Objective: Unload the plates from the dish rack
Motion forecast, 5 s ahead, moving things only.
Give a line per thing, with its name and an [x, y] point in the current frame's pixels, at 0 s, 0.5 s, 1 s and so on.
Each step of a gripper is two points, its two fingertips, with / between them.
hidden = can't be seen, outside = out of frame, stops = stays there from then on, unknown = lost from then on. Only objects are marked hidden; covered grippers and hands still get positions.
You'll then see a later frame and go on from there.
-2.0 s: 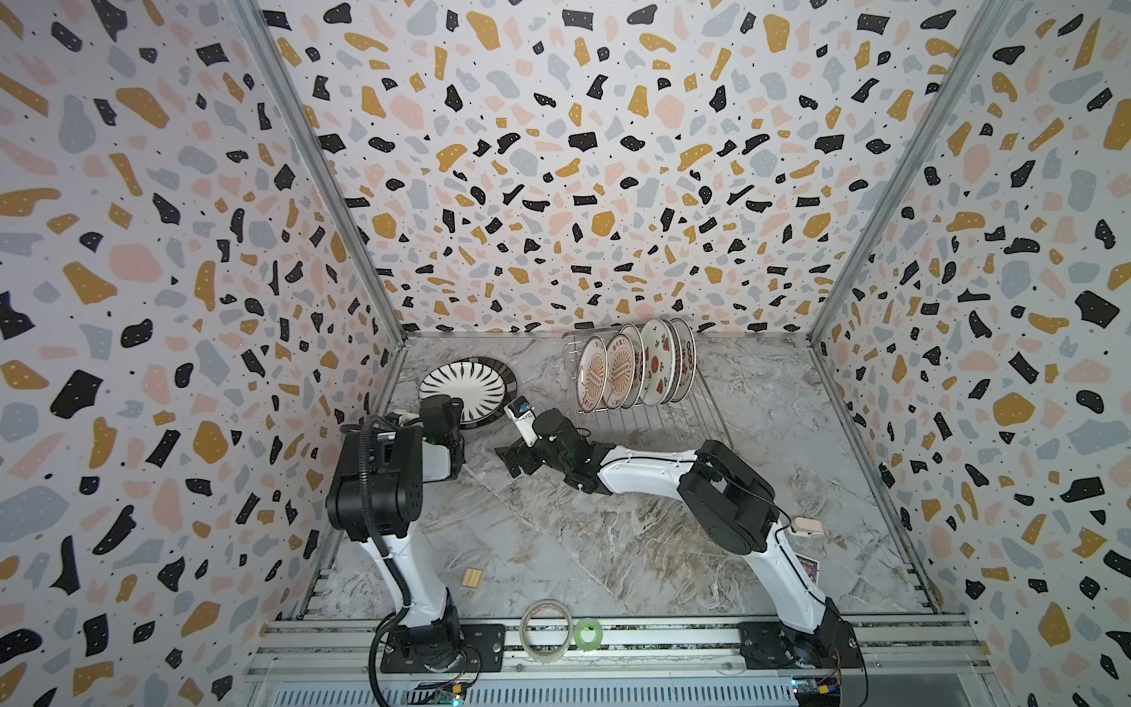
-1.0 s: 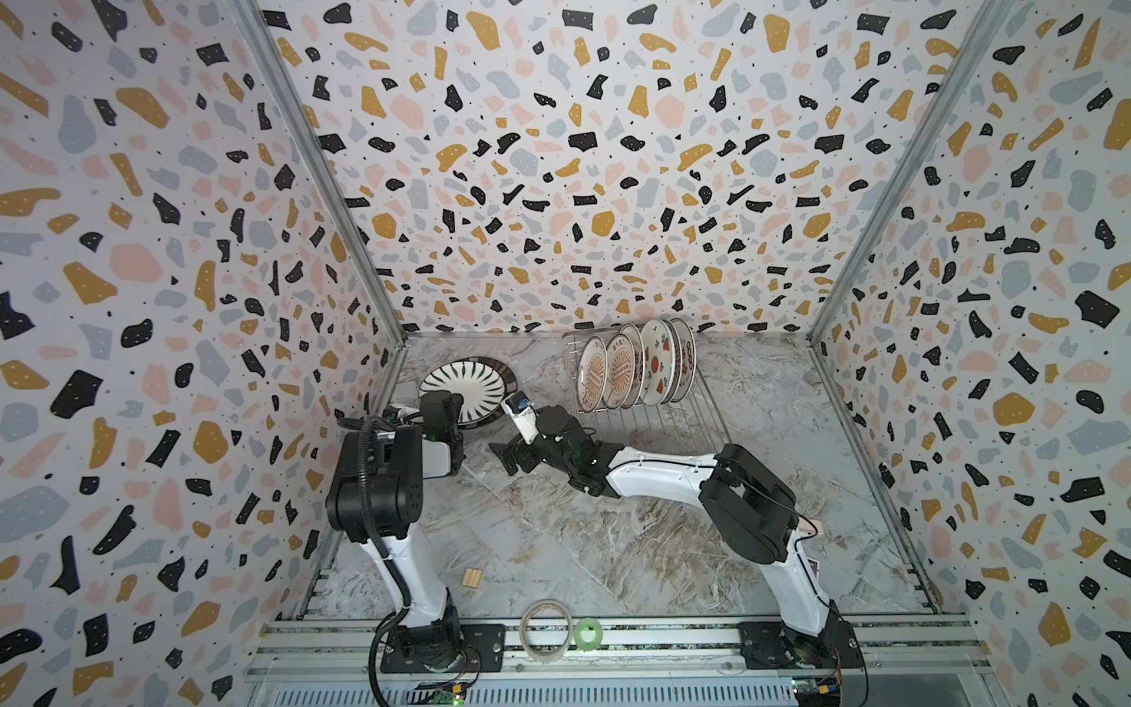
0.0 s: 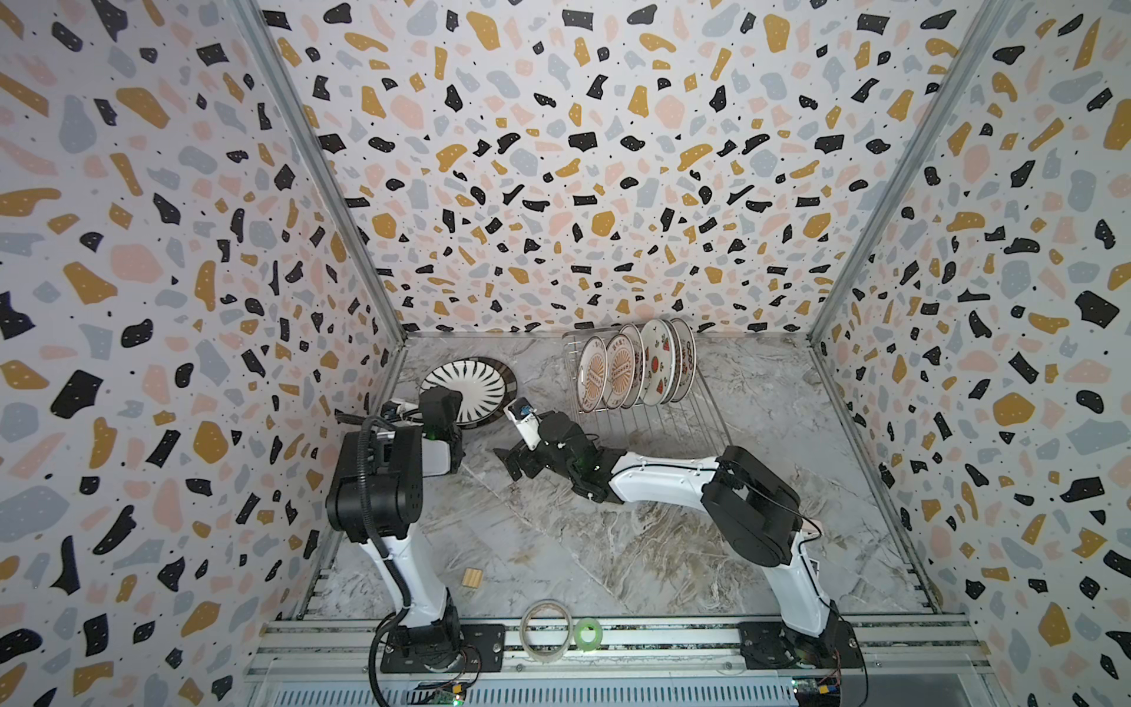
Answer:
robot's left gripper: [433, 416]/[441, 388] [435, 416]/[442, 391] [440, 417]/[446, 401] [433, 418]/[442, 392] [421, 423]/[435, 387] [464, 397]/[490, 371] [538, 399]/[568, 397] [610, 415]/[642, 426] stops
robot's right gripper: [494, 451]/[528, 421] [495, 451]/[528, 421] [494, 452]/[527, 422] [495, 454]/[528, 423] [495, 452]/[530, 418] [544, 423]/[588, 391] [649, 371]/[694, 356] [659, 358]/[684, 353] [658, 351]/[674, 349] stops

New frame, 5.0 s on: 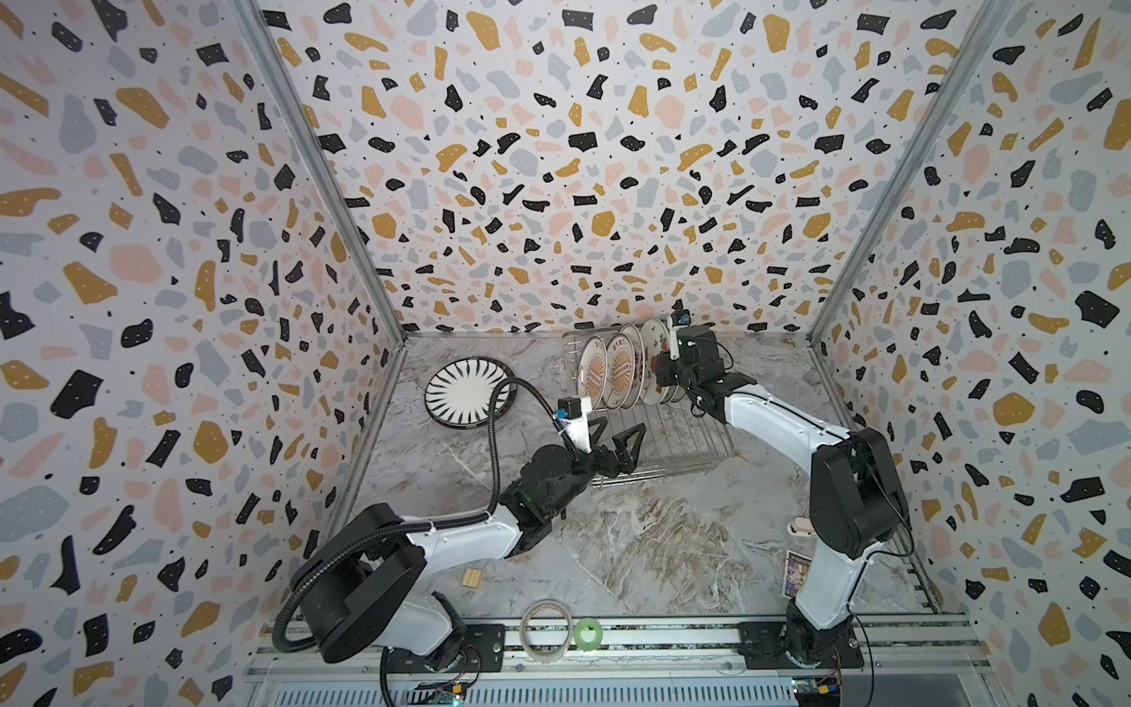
white watermelon-pattern plate: [657, 362] [657, 362] [657, 362] [660, 365] [669, 370] [686, 375] [682, 385] [661, 391] [645, 402] [636, 402] [626, 394]
robot's left gripper: [608, 420]/[644, 427] [609, 421]/[645, 428] [607, 417]/[642, 423] [604, 416]/[640, 420] [599, 415]/[635, 418] [594, 410]/[631, 415] [581, 392]/[617, 407] [581, 390]/[606, 415] [595, 401]/[607, 418] [599, 406]/[601, 410] [597, 407]/[599, 409]
robot's right gripper: [661, 357]/[673, 355] [656, 356]/[668, 355] [662, 357]/[668, 357] [663, 360]/[670, 359] [675, 368]/[682, 368] [701, 374]/[708, 373] [703, 386]/[710, 385] [684, 391]/[689, 388] [670, 397]/[672, 392] [663, 399]/[664, 394] [654, 398]/[662, 383]

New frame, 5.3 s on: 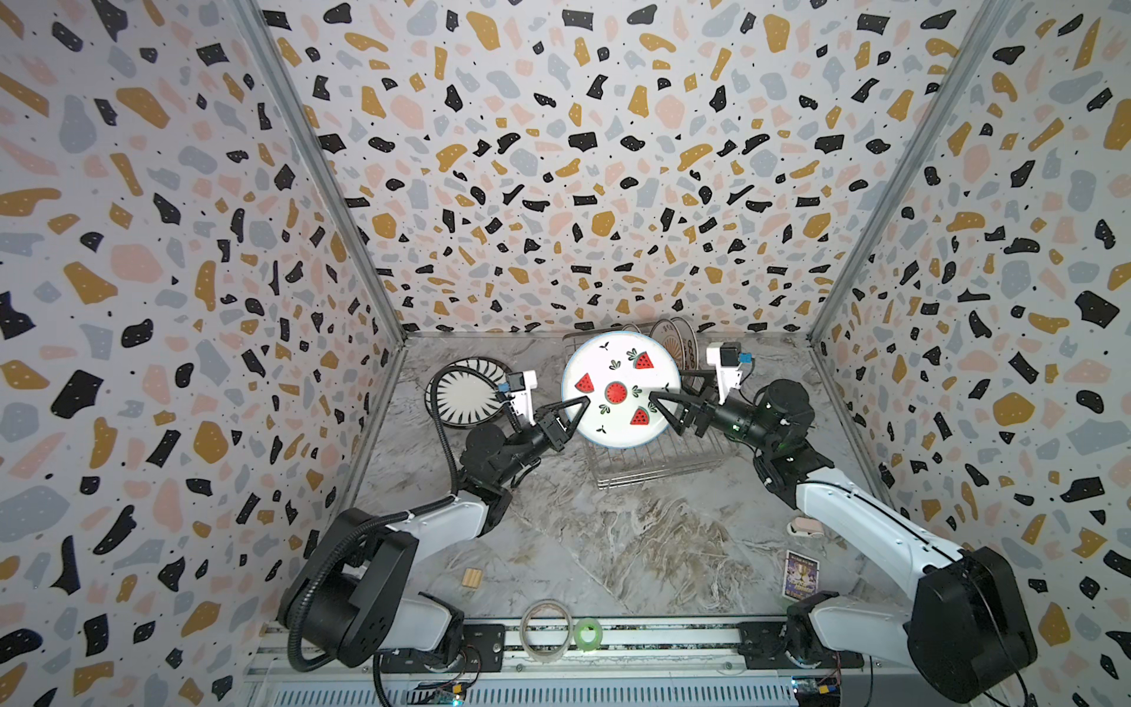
white watermelon-pattern plate: [620, 389] [581, 376] [532, 381] [490, 391] [470, 398] [464, 397] [463, 393] stops
robot's left gripper: [585, 399]/[587, 399] [556, 394]/[557, 393] [506, 399]/[507, 396] [478, 421]/[478, 418] [456, 424]/[457, 421] [454, 423]/[454, 419] [455, 417]/[456, 413] [453, 415]/[455, 408] [448, 419]/[452, 405] [443, 420]/[448, 402] [436, 421]/[443, 395]
robot's right gripper: [650, 395]/[669, 375] [626, 397]/[662, 375] [572, 409]/[608, 380] [523, 421]/[556, 387] [507, 423]/[538, 389] [501, 424]/[530, 391] [503, 424]/[533, 394] stops

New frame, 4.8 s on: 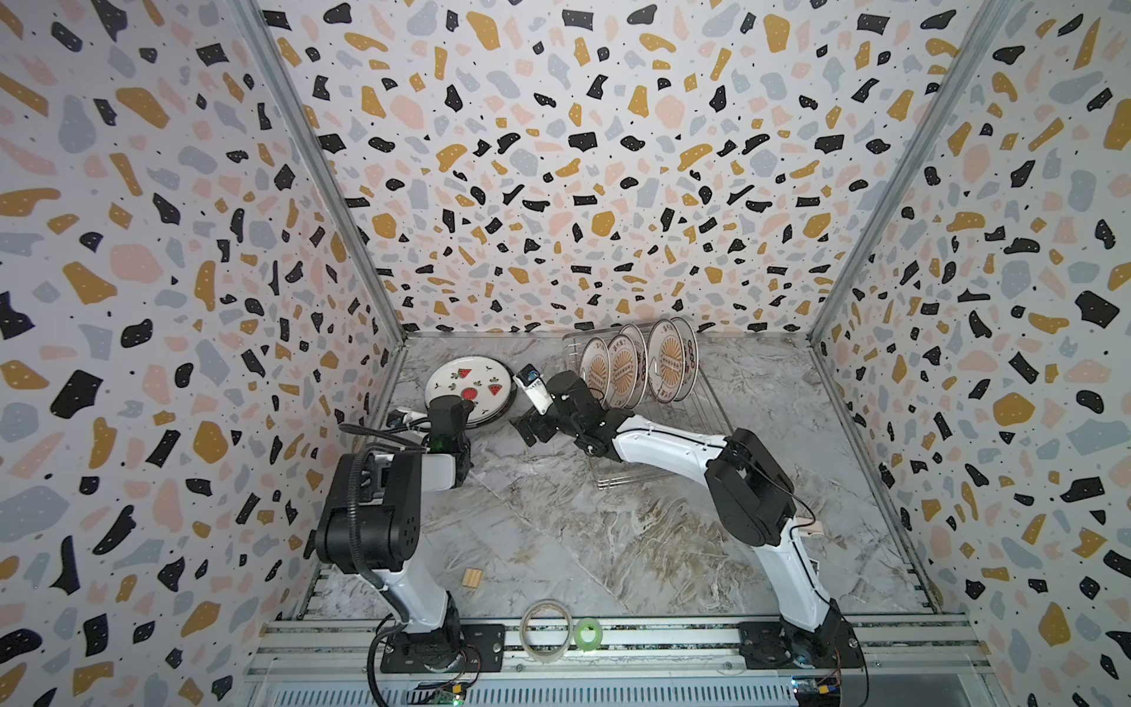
white plate with red characters: [631, 366] [631, 366] [631, 366] [631, 366] [631, 366] [631, 366] [631, 366] [629, 366] [635, 365] [654, 361] [681, 363]
robot's left gripper: [441, 420]/[447, 402] [426, 425]/[438, 387] [493, 400]/[520, 385] [534, 370]/[566, 373] [560, 361]/[589, 371] [578, 375]/[606, 386] [579, 373]/[608, 382] [577, 373]/[606, 379] [571, 370]/[602, 376] [560, 371]/[594, 377] [567, 372]/[599, 386]
robot's right gripper: [510, 421]/[541, 392] [514, 434]/[545, 399] [588, 393]/[629, 371] [639, 360]/[670, 353] [641, 354]/[660, 350] [639, 365]/[650, 363] [641, 363]/[649, 361] [641, 360]/[645, 359] [653, 350]/[657, 349] [674, 363]/[678, 363] [704, 366]/[708, 366]

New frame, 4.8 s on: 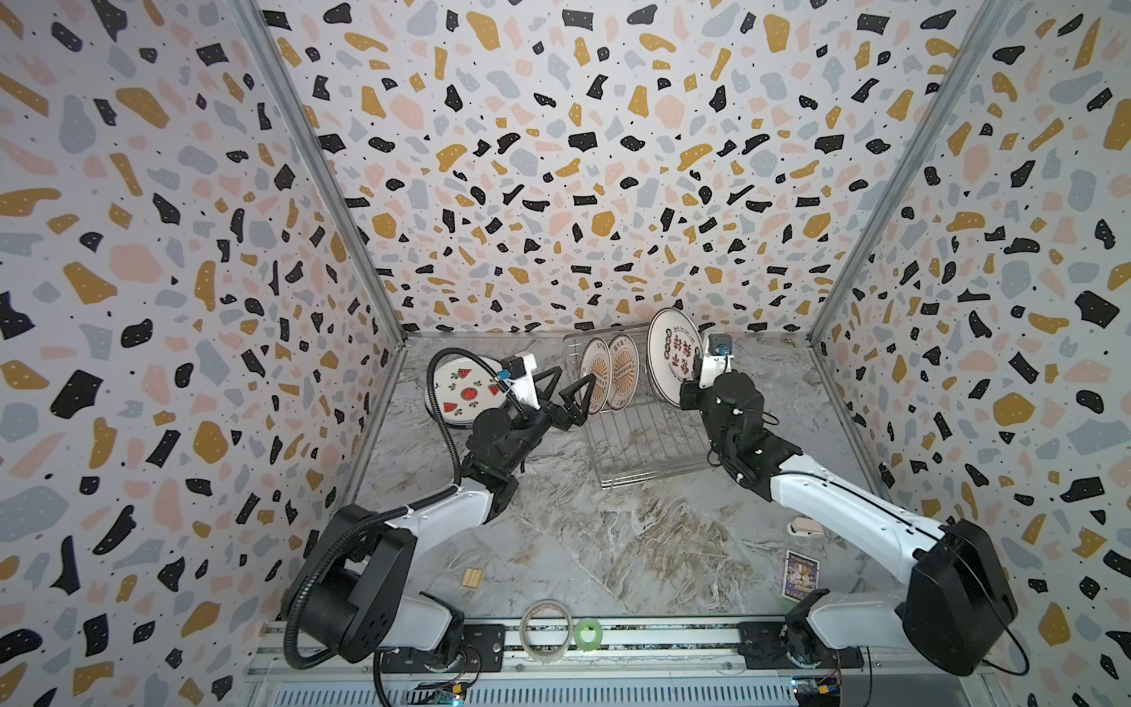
white plate with red characters: [675, 357] [689, 371] [670, 380] [663, 390] [661, 391] [662, 386] [656, 379] [631, 364] [598, 357] [565, 360] [530, 379]
robot's left gripper: [563, 369]/[595, 378] [571, 372]/[603, 394] [590, 381]/[615, 410] [614, 389]/[622, 402] [618, 393]/[620, 396] [619, 391]/[621, 392] [613, 378]/[614, 378] [589, 369]/[591, 369] [560, 370]/[561, 370] [531, 380]/[532, 379] [500, 407]/[501, 405]
robot's right gripper: [695, 359]/[699, 359] [713, 375]/[717, 375] [701, 380]/[703, 378] [692, 389]/[694, 386] [689, 391]/[691, 388] [684, 394]/[689, 387] [679, 393]/[698, 374] [685, 384]/[711, 367] [670, 378]/[697, 362] [640, 388]/[669, 366] [589, 404]/[617, 374]

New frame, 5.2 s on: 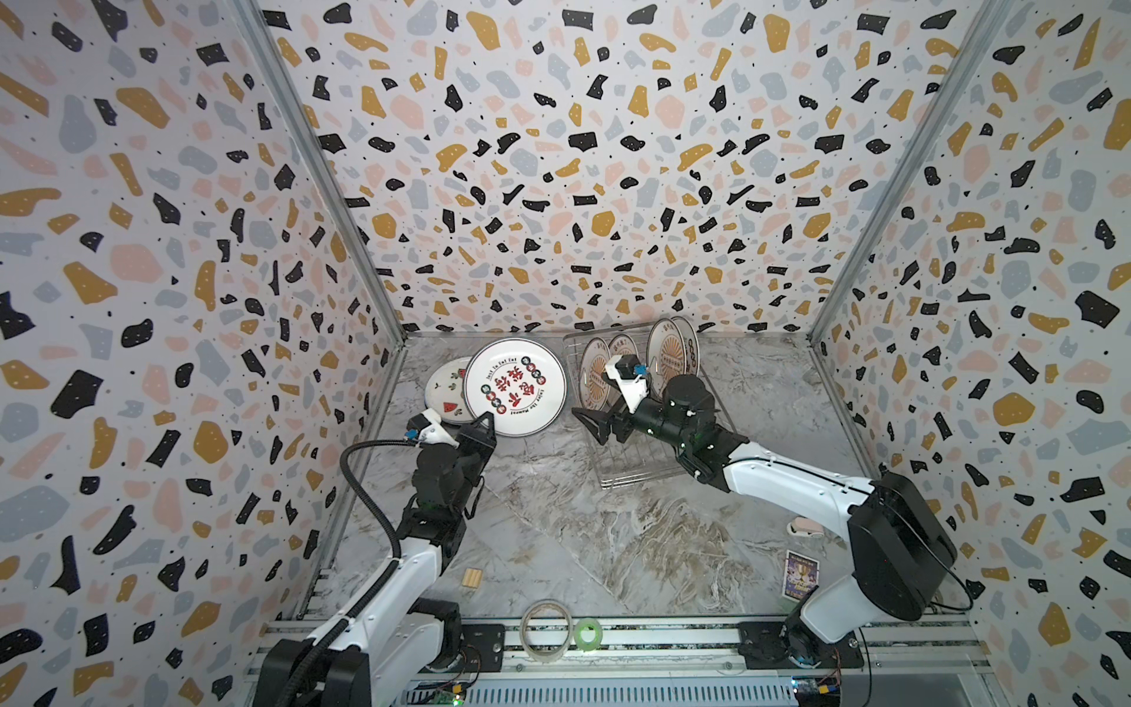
white plate with red characters: [516, 387] [519, 409] [521, 430] [523, 447] stops
robot's left gripper: [490, 417]/[491, 415] [487, 449]/[488, 447] [492, 462]/[493, 460] [497, 472]/[498, 470] [499, 470]/[500, 468] [493, 475]/[497, 466] [487, 477]/[490, 466] [485, 484]/[490, 469] [459, 488]/[473, 448] [485, 426]/[515, 406] [531, 378]/[566, 375]
robot's right gripper: [574, 410]/[601, 377] [554, 429]/[578, 392] [551, 442]/[571, 403] [549, 455]/[564, 412] [550, 459]/[565, 416] [551, 459]/[566, 417] [552, 458]/[567, 416] [555, 460]/[572, 418] [573, 437]/[596, 399] [641, 371]/[676, 354] [678, 348]/[716, 344]

